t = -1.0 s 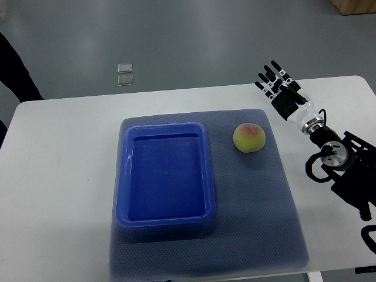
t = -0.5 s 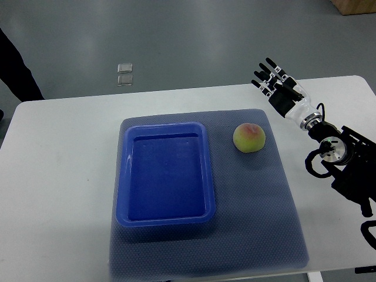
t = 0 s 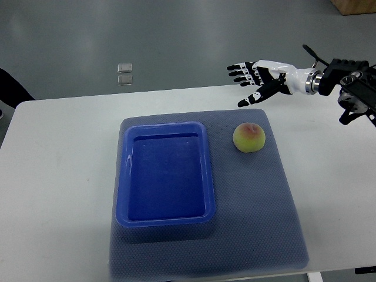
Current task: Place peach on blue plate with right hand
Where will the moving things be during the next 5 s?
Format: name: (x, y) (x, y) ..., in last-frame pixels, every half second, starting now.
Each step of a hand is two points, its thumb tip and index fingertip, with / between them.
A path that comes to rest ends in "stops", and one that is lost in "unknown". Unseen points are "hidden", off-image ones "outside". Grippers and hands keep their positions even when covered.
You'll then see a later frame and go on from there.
yellow-red peach: (249, 137) (249, 137) (249, 137) (246, 131) (239, 116) (232, 101) (189, 120) (158, 142) (162, 154) (164, 164) (164, 164)
black and white five-fingered robot hand: (239, 105)/(228, 68) (256, 127)/(229, 97) (258, 140)/(233, 110) (256, 143)/(232, 113) (247, 129)/(224, 101) (239, 115)/(216, 89) (196, 133)/(173, 108) (166, 154)/(143, 130) (170, 166)/(148, 143) (175, 164)/(151, 136) (183, 112)/(169, 73)

